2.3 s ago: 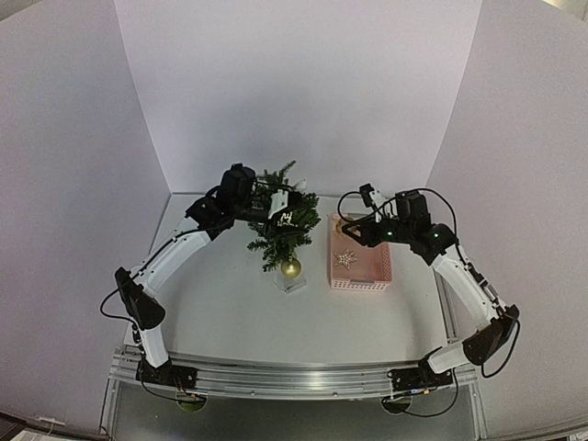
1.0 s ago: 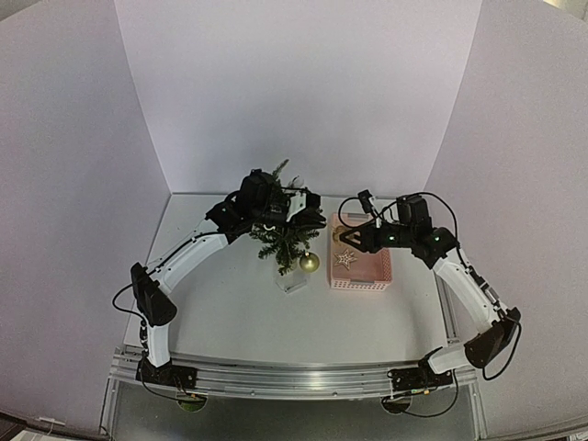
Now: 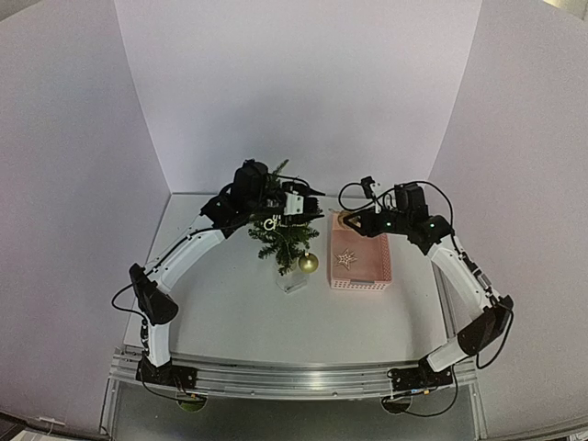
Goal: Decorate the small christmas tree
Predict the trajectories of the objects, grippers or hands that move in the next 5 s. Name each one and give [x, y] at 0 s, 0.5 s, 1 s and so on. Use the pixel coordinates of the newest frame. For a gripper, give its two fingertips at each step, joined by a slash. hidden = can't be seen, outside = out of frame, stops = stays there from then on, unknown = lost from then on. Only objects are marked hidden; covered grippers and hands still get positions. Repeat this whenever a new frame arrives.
woven twine ball ornament: [346, 219] [343, 207] [336, 209] [335, 209] [337, 207] [339, 204] [338, 204] [337, 203] [337, 204] [336, 207] [335, 209]
left gripper: [325, 195]/[325, 216] [322, 194]/[322, 210] [322, 196]/[322, 210] [322, 198]/[322, 207] [320, 195]/[321, 205] [318, 191]/[319, 203] [318, 192]/[318, 201] [320, 194]/[319, 199] [319, 195]/[319, 198] [318, 199]/[318, 201] [318, 200]/[318, 203]
right gripper: [343, 220]/[346, 216] [339, 208]/[343, 204] [332, 211]/[336, 207] [332, 211]/[335, 207] [333, 209]/[337, 205] [334, 207]/[338, 202] [333, 206]/[338, 202] [333, 205]/[337, 201] [332, 206]/[337, 202] [332, 210]/[336, 205] [330, 212]/[335, 207]

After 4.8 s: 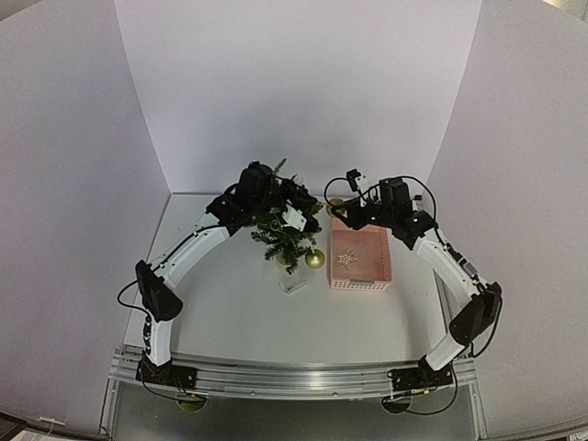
woven twine ball ornament: [335, 208] [334, 211] [333, 216] [333, 219] [334, 220] [332, 222] [324, 224] [316, 226] [318, 229] stops
shiny gold bauble: [314, 259] [314, 259] [314, 260] [313, 260] [313, 261] [309, 261] [303, 262] [297, 263] stops
left gripper: [318, 199]/[318, 202] [318, 201]/[318, 204] [318, 203]/[318, 206] [318, 204]/[318, 207] [318, 205]/[318, 208] [318, 206]/[318, 209] [315, 207]/[315, 210] [312, 209]/[312, 211] stops
right gripper: [331, 210]/[335, 206] [330, 214]/[334, 210] [328, 218]/[333, 214] [327, 222]/[333, 217] [328, 224]/[334, 219] [328, 227]/[333, 221] [324, 229]/[329, 224] [320, 232]/[325, 226] [316, 228]/[322, 222] [311, 226]/[317, 221] [311, 222]/[317, 217]

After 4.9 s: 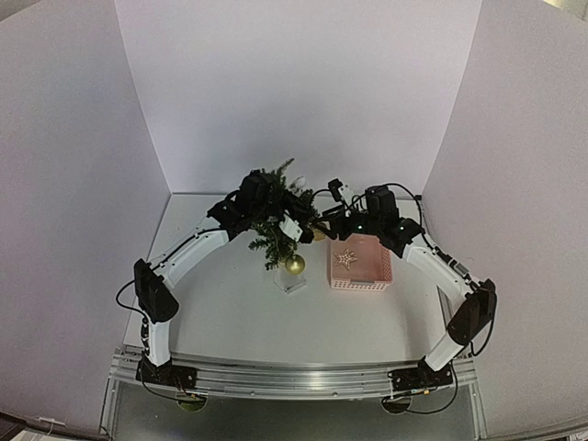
woven twine ball ornament: [318, 231] [313, 233] [311, 236] [308, 237] [307, 235] stops
left gripper: [311, 212]/[311, 215] [310, 209]/[309, 215] [310, 204]/[304, 222] [311, 199]/[300, 226] [311, 194]/[299, 225] [309, 190]/[298, 221] [307, 186]/[297, 217] [292, 180]/[285, 209] [258, 171]/[254, 194] [224, 161]/[224, 180] [208, 170]/[208, 184]
right gripper: [311, 222]/[317, 218] [311, 220]/[317, 215] [311, 219]/[316, 214] [311, 219]/[316, 214] [308, 220]/[314, 215] [307, 220]/[312, 214] [305, 219]/[311, 213] [311, 215]/[317, 209] [328, 207]/[334, 201] [345, 199]/[352, 194] [348, 201]/[355, 200]

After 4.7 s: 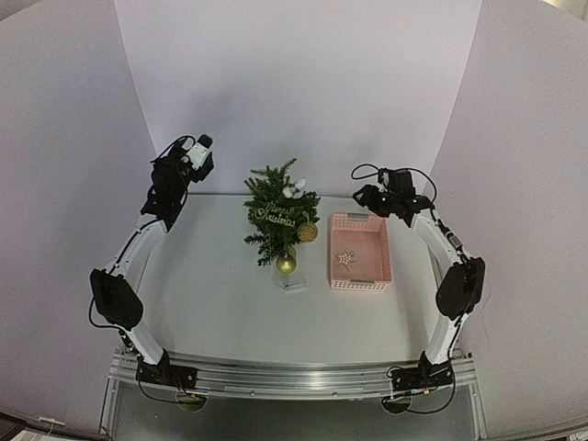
gold star tree topper: [345, 259] [345, 259] [345, 259] [345, 259] [345, 259] [345, 259] [345, 259] [345, 258] [347, 258] [354, 244] [364, 202]
left gripper: [208, 157]/[210, 173] [208, 181]/[207, 194] [209, 206]/[204, 216] [210, 213]/[205, 223] [211, 215]/[205, 225] [211, 216]/[206, 226] [211, 216]/[206, 226] [211, 216]/[206, 226] [211, 216]/[206, 226] [209, 207]/[207, 215] [195, 173]/[211, 181]
right gripper: [353, 196]/[360, 190] [343, 206]/[351, 208] [334, 217]/[343, 226] [347, 232]/[355, 240] [347, 242]/[354, 249] [346, 248]/[354, 254] [346, 251]/[354, 256] [347, 251]/[352, 255] [349, 251]/[352, 254] [354, 235]/[357, 238] [366, 191]/[369, 192]

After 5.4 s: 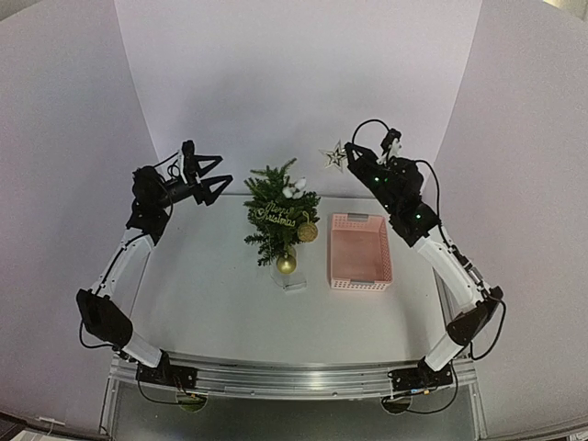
gold star tree topper: [335, 156] [282, 165] [280, 156] [270, 160] [269, 160] [266, 160] [259, 167] [248, 180] [241, 198] [240, 206] [239, 212]
left gripper: [222, 158]/[232, 177] [255, 166]/[259, 192] [256, 165]/[261, 181] [257, 165]/[261, 177] [257, 165]/[260, 170] [257, 166]/[257, 169] [247, 170]/[247, 173] [235, 181]/[235, 184] [230, 196]/[230, 198] [230, 203]/[230, 205] [229, 209]/[229, 211]
right gripper: [345, 145]/[347, 144] [292, 153]/[295, 151] [290, 144]/[293, 142] [281, 148]/[283, 146] [279, 149]/[282, 146] [278, 151]/[282, 148] [278, 164]/[283, 160] [275, 186]/[290, 176] [247, 226]/[257, 208] [238, 230]/[247, 216] [240, 216]/[250, 210]

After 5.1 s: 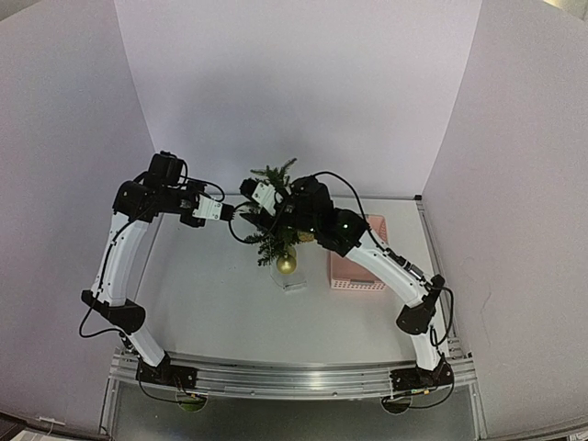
gold star tree topper: [239, 212] [235, 217] [234, 218] [232, 212] [253, 169] [279, 150] [291, 148] [279, 150] [270, 152] [264, 161] [263, 164]
left gripper: [229, 209]/[229, 212] [225, 214]/[225, 217] [224, 215]/[224, 218] [219, 206]/[220, 234] [205, 178]/[222, 212] [229, 174]/[245, 199] [263, 179]/[270, 193] [272, 183]/[275, 190] stops
right gripper: [240, 214]/[250, 209] [231, 220]/[241, 211] [231, 218]/[236, 215] [233, 215]/[236, 213] [252, 173]/[255, 171] [277, 154]/[279, 153] [288, 152]/[291, 150] [278, 153]/[280, 151] [269, 156]/[272, 154] [263, 164]/[266, 161] [262, 166]/[265, 164]

